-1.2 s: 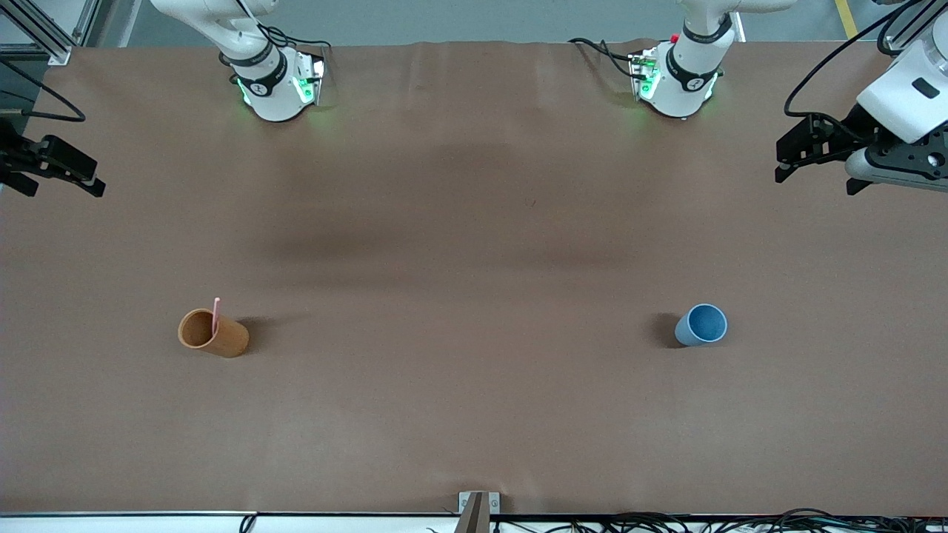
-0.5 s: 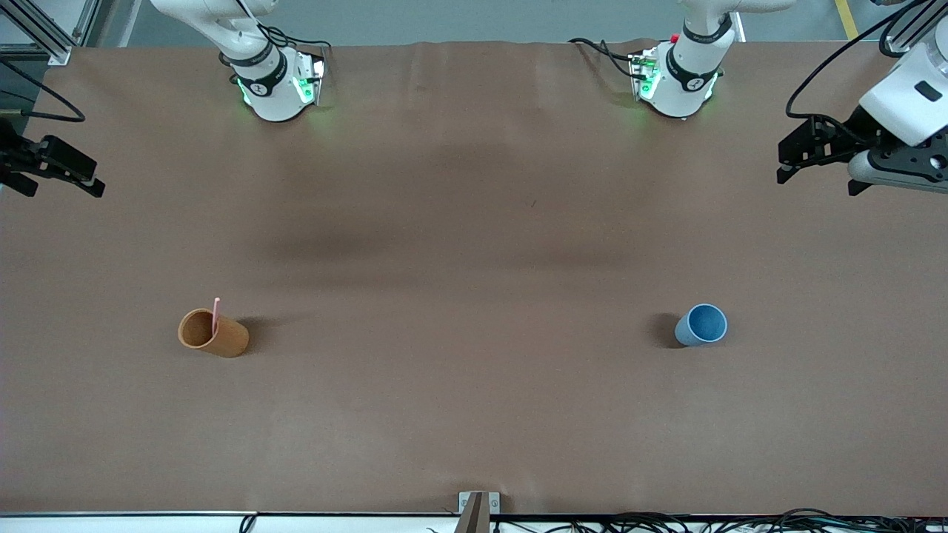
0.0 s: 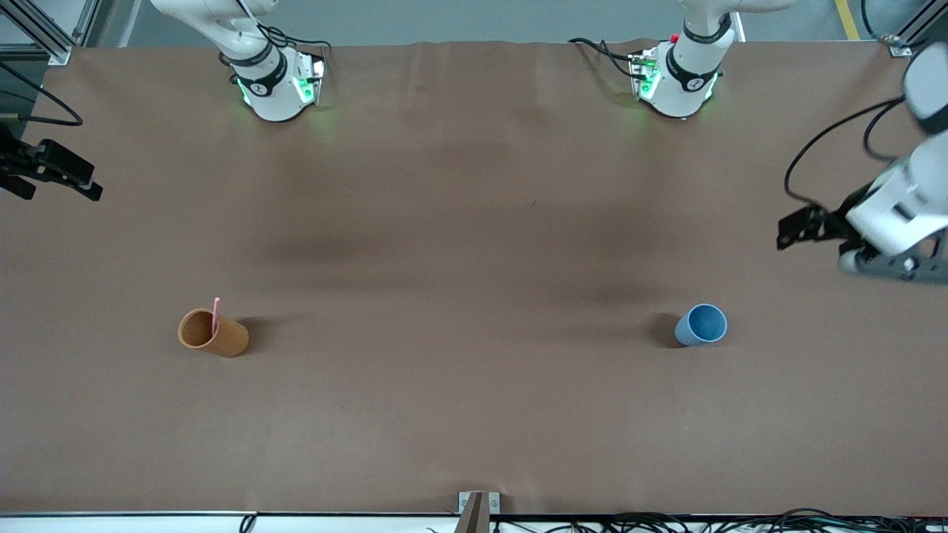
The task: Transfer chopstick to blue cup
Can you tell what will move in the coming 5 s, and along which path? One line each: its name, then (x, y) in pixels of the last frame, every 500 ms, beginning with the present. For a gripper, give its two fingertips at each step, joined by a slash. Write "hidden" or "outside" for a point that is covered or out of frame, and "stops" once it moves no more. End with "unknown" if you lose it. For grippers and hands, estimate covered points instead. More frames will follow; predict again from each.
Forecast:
pink chopstick: (215, 321) (215, 321) (215, 321) (215, 321) (215, 321) (214, 321) (204, 323) (185, 324) (188, 296) (313, 267) (443, 260)
blue cup: (701, 326) (701, 326) (701, 326) (701, 326) (678, 325) (579, 306) (513, 293) (508, 301) stops
robot's left gripper: (780, 246)/(837, 253) (727, 301)/(773, 306) (705, 315)/(746, 319) (712, 321)/(726, 323) (707, 330)/(709, 330) (593, 300)/(595, 299) (525, 285)/(528, 285) (521, 294)/(524, 293) (524, 310)/(551, 300) (611, 308)/(661, 302) (725, 256)/(785, 264)
robot's right gripper: (35, 194)/(97, 195) (78, 263)/(137, 262) (172, 307)/(214, 302) (204, 301)/(226, 296) (206, 307)/(224, 302) (206, 306)/(213, 305) (190, 309)/(195, 308) (154, 303)/(160, 302) (132, 278)/(138, 278) (267, 248)/(273, 249) (441, 228)/(446, 229)

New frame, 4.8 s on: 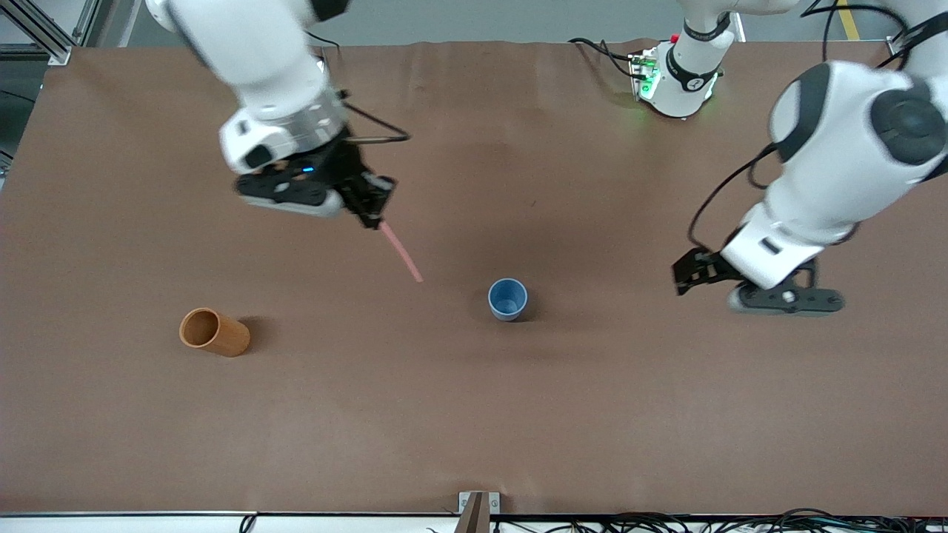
pink chopstick: (398, 250) (488, 271) (503, 274) (503, 281) (498, 283) stops
robot's left gripper: (681, 290)/(736, 293) (748, 198)/(812, 206) (758, 183)/(823, 190) (758, 183)/(823, 191) (758, 183)/(823, 191) (762, 184)/(827, 192) stops
robot's right gripper: (371, 225)/(376, 226) (478, 247)/(484, 248) (493, 249)/(498, 250) (494, 259)/(499, 260) (484, 267)/(508, 269) (347, 265)/(403, 275) (172, 229)/(229, 245) (105, 188)/(160, 203) (1, 176)/(62, 190) outside/(50, 175) outside/(62, 184)

